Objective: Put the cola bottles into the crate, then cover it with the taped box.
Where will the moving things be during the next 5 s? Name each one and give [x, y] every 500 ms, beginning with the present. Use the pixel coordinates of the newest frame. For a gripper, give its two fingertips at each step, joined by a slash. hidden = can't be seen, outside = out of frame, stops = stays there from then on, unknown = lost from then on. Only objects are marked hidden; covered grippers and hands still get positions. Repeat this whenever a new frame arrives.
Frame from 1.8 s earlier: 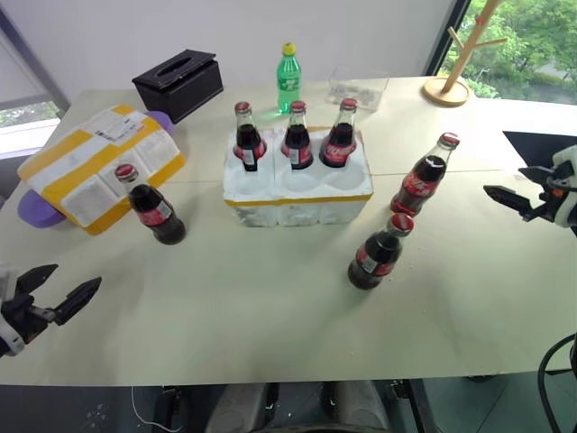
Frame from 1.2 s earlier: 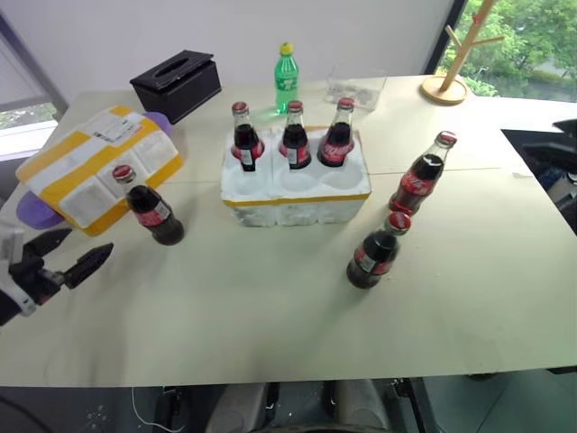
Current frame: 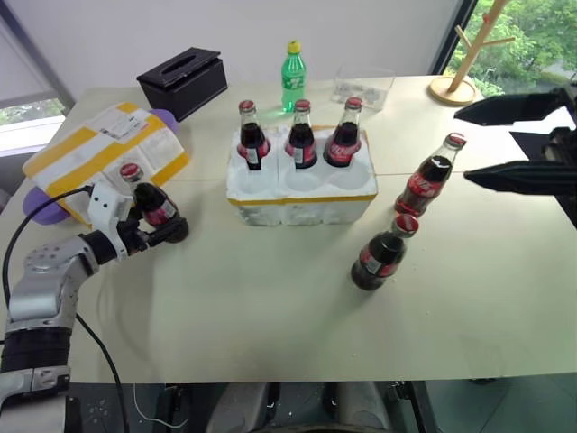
glass cola bottle: [154, 207] [168, 152] [226, 110] [247, 134] [248, 158] [249, 167] stops
glass cola bottle: [382, 253] [382, 253] [382, 253] [382, 253] [382, 253] [382, 253] [382, 253] [382, 253] [382, 253] [386, 253] [354, 210]
left gripper: [160, 200]/[185, 221] [181, 155]/[201, 178] [239, 123]/[256, 147] [257, 142]/[269, 166] [259, 150]/[267, 181] [223, 176]/[222, 221] [228, 203]/[228, 252] [254, 215]/[258, 261] [261, 218]/[265, 265] [262, 218]/[266, 263] [259, 203]/[267, 246]
right gripper: [453, 115]/[463, 175] [435, 141]/[441, 194] [429, 157]/[429, 207] [440, 154]/[437, 202] [441, 147]/[432, 193] [460, 165]/[441, 203] [465, 213]/[438, 244] [430, 243]/[406, 274] [399, 244]/[377, 276] [386, 243]/[363, 266] [351, 205]/[329, 226]

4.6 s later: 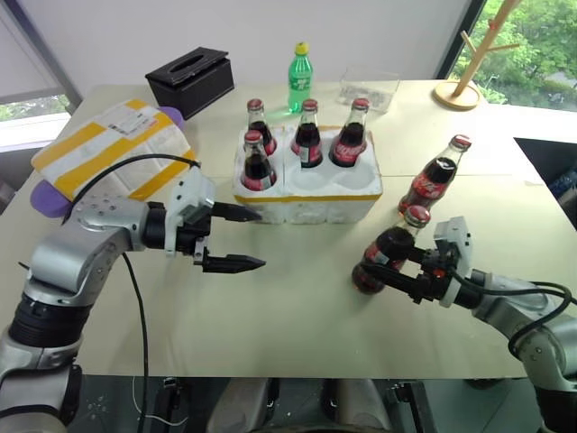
glass cola bottle: [387, 253] [346, 200] [305, 147] [299, 162] stops
glass cola bottle: [426, 178] [426, 178] [426, 178] [426, 178] [426, 178] [426, 178] [421, 174] [422, 175] [422, 169] [389, 150] [358, 151]
left gripper: [262, 217]/[266, 262] [259, 199]/[268, 242] [255, 181]/[270, 222] [257, 177]/[274, 219] [280, 174]/[293, 215] [293, 177]/[302, 218] [290, 181]/[301, 223] [282, 180]/[295, 222] [280, 179]/[294, 221] [276, 177]/[291, 219] [258, 178]/[275, 218]
right gripper: [383, 243]/[361, 264] [343, 196]/[321, 216] [302, 150]/[281, 169] [304, 144]/[280, 166] [385, 171]/[353, 187] [482, 196]/[441, 200] [458, 182]/[421, 184] [432, 169]/[402, 174] [421, 157]/[391, 166] [383, 142]/[353, 152] [354, 142]/[326, 157]

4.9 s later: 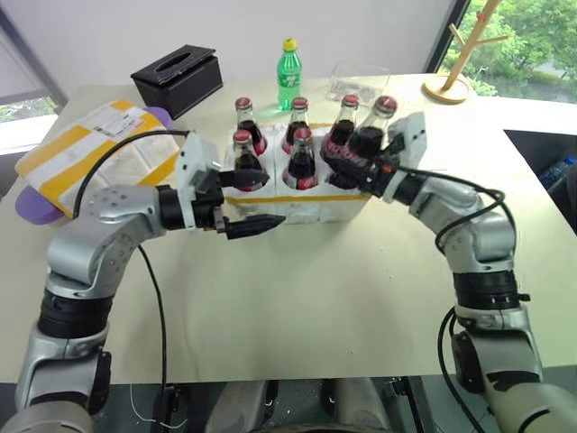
glass cola bottle: [360, 149] [349, 160] [344, 165] stops
white foam box with yellow tape: [101, 167] [101, 167] [101, 167] [101, 167] [98, 163] [94, 156] [100, 134] [135, 102] [147, 72] [145, 27] [220, 3]
left gripper: [270, 177]/[286, 217] [207, 184]/[231, 223] [100, 200]/[130, 230] [34, 198]/[66, 223] [30, 187]/[57, 209] [36, 180]/[52, 196] [42, 147]/[54, 162] [74, 92]/[86, 111] [84, 50]/[96, 72] [61, 9]/[73, 25] [99, 0]/[110, 3]
right gripper: [351, 143]/[323, 157] [365, 138]/[339, 156] [399, 111]/[382, 141] [404, 119]/[401, 167] [401, 136]/[402, 192] [411, 139]/[409, 194] [418, 139]/[414, 190] [421, 135]/[412, 183] [421, 132]/[409, 177] stops

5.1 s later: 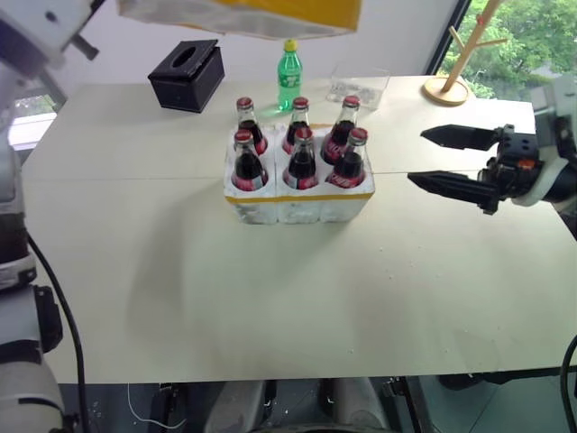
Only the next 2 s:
white foam box with yellow tape: [239, 0] [309, 41] [310, 82] [303, 109] [296, 135]
left gripper: [110, 0]/[121, 0] [193, 14]/[206, 44] [200, 65]/[208, 98] [187, 107]/[193, 135] [174, 150]/[179, 171]
right gripper: [420, 134]/[407, 175] [426, 132]/[411, 171] [428, 138]/[412, 177] [427, 143]/[411, 181] [426, 148]/[410, 185]

